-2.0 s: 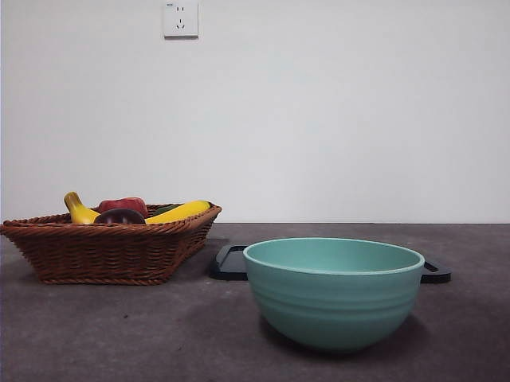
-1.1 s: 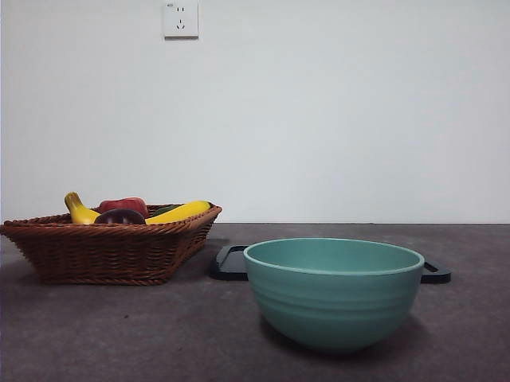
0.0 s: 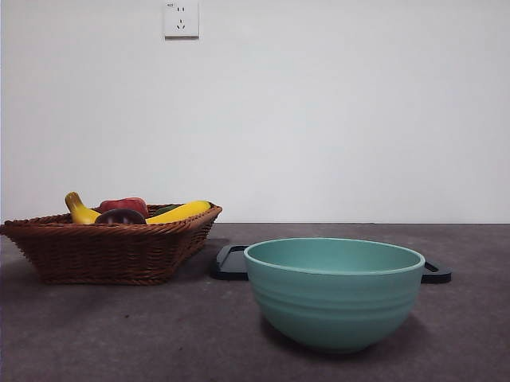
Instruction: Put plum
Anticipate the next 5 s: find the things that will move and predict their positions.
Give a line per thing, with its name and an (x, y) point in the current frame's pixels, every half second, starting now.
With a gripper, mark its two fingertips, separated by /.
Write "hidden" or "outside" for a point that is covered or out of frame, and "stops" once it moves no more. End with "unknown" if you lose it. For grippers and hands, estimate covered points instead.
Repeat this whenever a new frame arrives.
dark purple plum: (120, 234) (120, 234) (120, 234) (120, 234) (129, 205) (152, 133) (222, 106) (311, 193) (330, 271) (332, 283) (332, 283)
left gripper: outside outside (72, 152)/(132, 136) (93, 225)/(151, 219) (106, 207)/(160, 205) (129, 137)/(181, 136) (197, 114)/(254, 106) (282, 198)/(345, 190) (301, 269)/(363, 271) (302, 239)/(370, 238) (238, 74)/(294, 44)

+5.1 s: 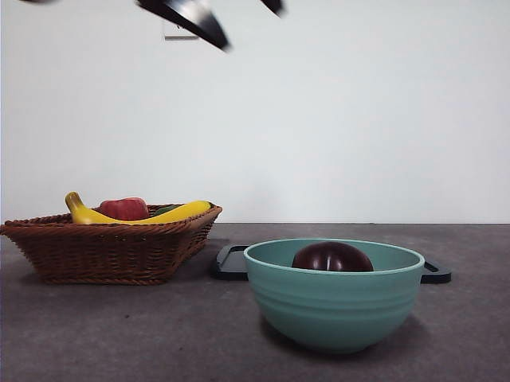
dark purple plum: (332, 283) (332, 283) (332, 283) (332, 283) (332, 283) (335, 277) (306, 187) (308, 217) (310, 230) stops
teal bowl: (334, 293) (334, 293) (334, 293) (334, 293) (334, 293) (338, 288) (305, 193) (308, 222) (310, 236) stops
left gripper: (226, 48)/(280, 14) (100, 58)/(141, 2) (88, 85)/(120, 0) stops
right gripper: outside outside outside (390, 180)/(450, 213) (375, 269)/(398, 278) (379, 270)/(391, 274) (345, 180)/(353, 183) (343, 190)/(353, 192) (348, 152)/(368, 157) (417, 34)/(442, 46) outside

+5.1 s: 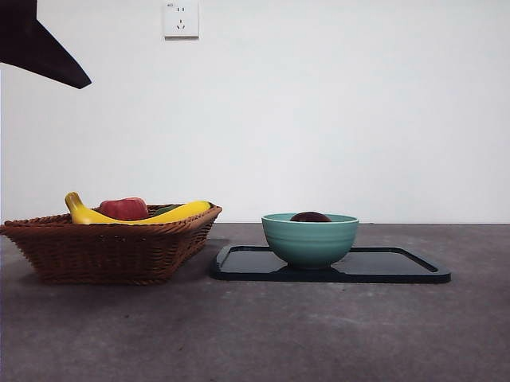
dark purple plum: (311, 233) (311, 233) (311, 233) (311, 233) (311, 233) (311, 233) (311, 233) (271, 97) (187, 41) (128, 119) (128, 215)
left gripper: (88, 85)/(120, 0) (89, 84)/(121, 0) (161, 62)/(199, 10) (256, 105)/(305, 76) (284, 188)/(332, 178) (292, 225)/(340, 224) (298, 231)/(336, 231) (256, 97)/(294, 91) (168, 40)/(210, 34) (111, 115)/(153, 113) (115, 212)/(152, 210)

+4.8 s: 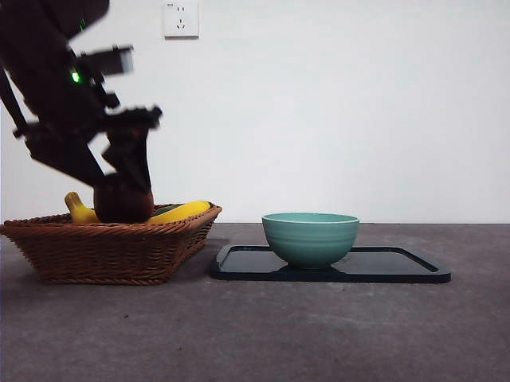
dark purple plum: (124, 201) (133, 233) stops
teal bowl: (310, 240) (310, 240) (310, 240) (310, 240) (310, 240) (310, 240) (310, 240) (310, 240) (314, 215) (331, 137) (344, 146)
left gripper: (111, 196)/(149, 194) (120, 230)/(156, 228) (105, 173)/(151, 170) (87, 92)/(138, 71) (27, 11)/(72, 0) (25, 14)/(70, 0) (25, 14)/(70, 0) (25, 14)/(70, 0) (25, 14)/(70, 0) (23, 15)/(69, 0) (19, 18)/(65, 0)
right gripper: outside outside outside outside outside (446, 0)/(481, 17) (373, 91)/(412, 111) (331, 197)/(364, 206) (343, 211)/(353, 213) (368, 129)/(377, 132) (383, 135)/(397, 141)

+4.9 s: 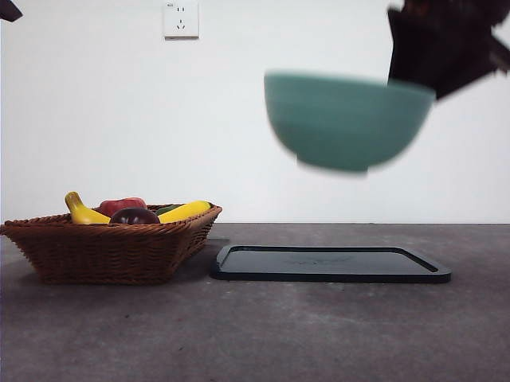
teal bowl: (347, 121) (336, 209) (326, 293) stops
right gripper: (387, 111)/(400, 116) (371, 195)/(389, 202) (356, 269)/(378, 279) (352, 117)/(393, 135) outside outside outside outside outside outside outside

